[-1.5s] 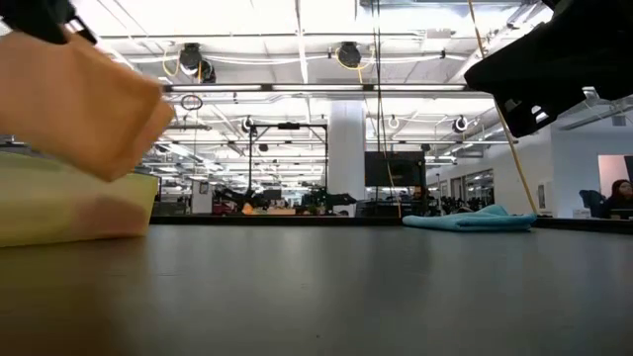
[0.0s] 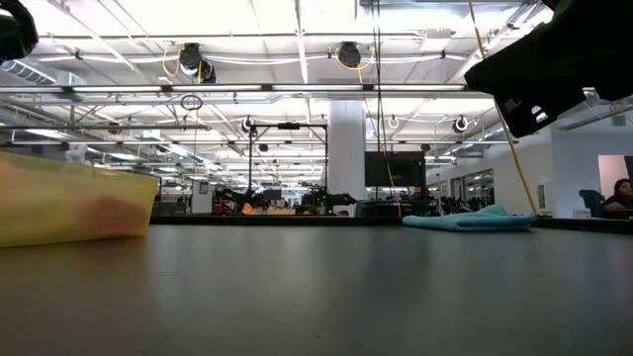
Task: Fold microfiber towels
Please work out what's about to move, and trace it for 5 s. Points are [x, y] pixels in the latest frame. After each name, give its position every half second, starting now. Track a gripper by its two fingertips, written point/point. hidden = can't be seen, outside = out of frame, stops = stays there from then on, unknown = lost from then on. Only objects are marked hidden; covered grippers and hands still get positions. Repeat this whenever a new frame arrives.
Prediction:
orange microfiber towel: [4, 184] [4, 187] [3, 190] [3, 193] [3, 193] [5, 194] [13, 195] stops
left gripper: outside outside outside outside outside outside outside [0, 188]/[12, 183] outside [13, 153]/[30, 153] [155, 81]/[159, 77]
right gripper: [466, 76]/[469, 84] [466, 76]/[469, 84] [466, 76]/[469, 84] [466, 76]/[469, 84] [462, 80]/[465, 89] [462, 81]/[465, 91] [462, 81]/[465, 91] [462, 81]/[465, 91] [462, 81]/[465, 91] [438, 53]/[441, 62] [449, 145]/[454, 149]

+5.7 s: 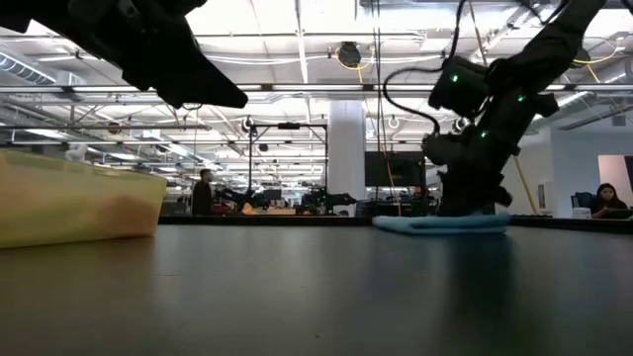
blue microfiber towel: [442, 223] [412, 224] [383, 227] [383, 227] [381, 224] [368, 181] [364, 182] [328, 171] [293, 154] [289, 142] [285, 131]
left gripper: [243, 107]/[247, 99] [244, 104]/[247, 97] [270, 132]/[274, 125] [271, 125]/[275, 117] [295, 68]/[297, 61] [340, 16]/[344, 0] [358, 56]/[357, 47] [338, 39]/[334, 33] [311, 5]/[307, 1] outside outside
right gripper: [440, 218]/[448, 219] [439, 206]/[446, 208] [388, 141]/[393, 146] [469, 207]/[488, 215] [445, 202]/[450, 206] [362, 49]/[365, 55] [361, 50]/[364, 56] [397, 88]/[401, 92] [426, 130]/[431, 135] [407, 144]/[412, 150] [388, 158]/[393, 165]

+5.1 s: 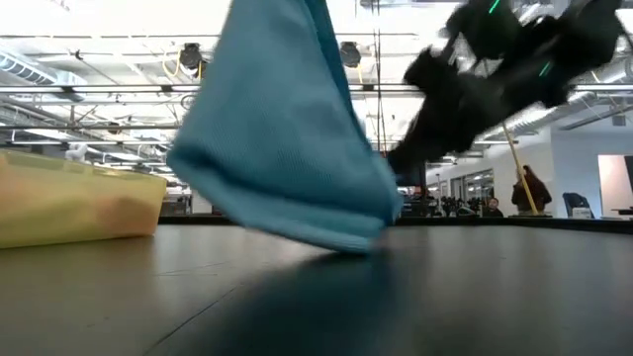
blue microfiber towel: [284, 129] [307, 114] [321, 124] [338, 185] [351, 221] [348, 234] [345, 231] [341, 225] [337, 219] [333, 216] [332, 225]
left gripper: outside outside outside outside [281, 162]/[284, 158] [279, 185]/[282, 181] [289, 213]/[295, 209] [263, 194]/[269, 190] [237, 174]/[242, 171] [209, 163]/[214, 160] [173, 182]/[179, 178]
right gripper: [384, 161]/[389, 168] outside outside outside [452, 177]/[456, 182] [447, 179]/[451, 184] [437, 170]/[441, 175] [438, 168]/[442, 173] [439, 165]/[443, 170] [446, 166]/[452, 172] [480, 187]/[489, 194]

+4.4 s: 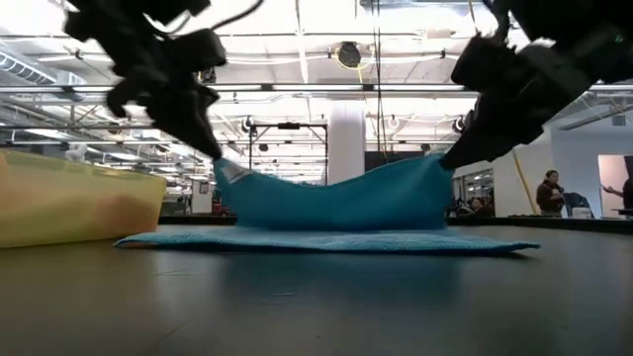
blue microfiber towel: [333, 215] [332, 223] [330, 232] [329, 238] [330, 239] [385, 242] [401, 244] [410, 248] [420, 251] stops
left gripper: [217, 159]/[221, 156] [180, 178]/[186, 175] [144, 197]/[151, 193] [100, 198]/[118, 198] [201, 212]/[212, 209] [295, 185]/[301, 181] [291, 203]/[298, 199] [281, 208]/[289, 203] [291, 194]/[298, 187] [287, 209]/[296, 202] [291, 216]/[301, 206]
right gripper: [439, 162]/[444, 168] [473, 183]/[482, 190] [507, 203]/[520, 211] [528, 189]/[550, 197] [446, 214]/[457, 219] [491, 227]/[501, 231] [443, 228]/[452, 230] [405, 210]/[412, 213] [398, 187]/[403, 192] [377, 189]/[382, 192] [407, 198]/[412, 202]

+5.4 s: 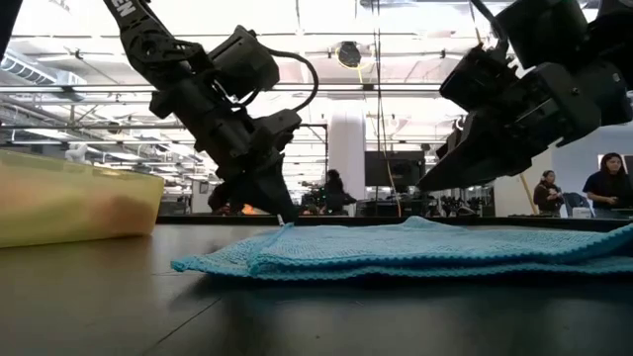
blue microfiber towel: [420, 251] [420, 251] [420, 251] [415, 248] [396, 243] [371, 241] [358, 241] [335, 242] [299, 243] [295, 246] [295, 247]
left gripper: [290, 224]/[297, 218] [285, 205]/[293, 199] [287, 216]/[295, 211] [285, 211]/[292, 207] [267, 195]/[273, 192] [233, 205]/[242, 203] [243, 214]/[252, 211] [270, 218]/[279, 215] [206, 210]/[244, 211] [113, 229]/[206, 216] [92, 285]/[177, 249]
right gripper: [417, 185]/[422, 191] [419, 187]/[424, 193] [426, 186]/[430, 193] [429, 186]/[434, 193] [429, 186]/[434, 193] [428, 184]/[433, 190] [393, 193]/[399, 198] [358, 208]/[364, 212] [388, 189]/[396, 193] [407, 191]/[442, 200] [423, 231]/[479, 253]

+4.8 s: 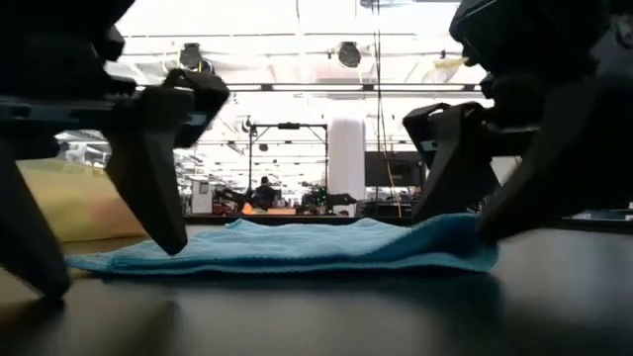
blue microfiber towel: [295, 246] [295, 249] [303, 199] [332, 156] [342, 201] [349, 210] [353, 218] [346, 220] [340, 222] [341, 225] [342, 227]
left gripper: [57, 295]/[176, 253] [144, 271]/[179, 243] [163, 167]/[170, 153] [219, 68]/[220, 64] [265, 160]/[270, 157] [272, 181]/[278, 178] [275, 199]/[281, 196] [261, 204]/[267, 201] [251, 205]/[257, 202] [262, 191]/[267, 188] [272, 176]/[278, 174]
right gripper: [411, 222]/[482, 238] [441, 244]/[476, 274] [457, 150]/[462, 161] [438, 66]/[443, 74] [408, 145]/[413, 151] [411, 164]/[416, 169] [409, 180]/[414, 185] [391, 187]/[395, 192] [378, 193]/[383, 198] [391, 192]/[397, 197] [404, 191]/[410, 196]

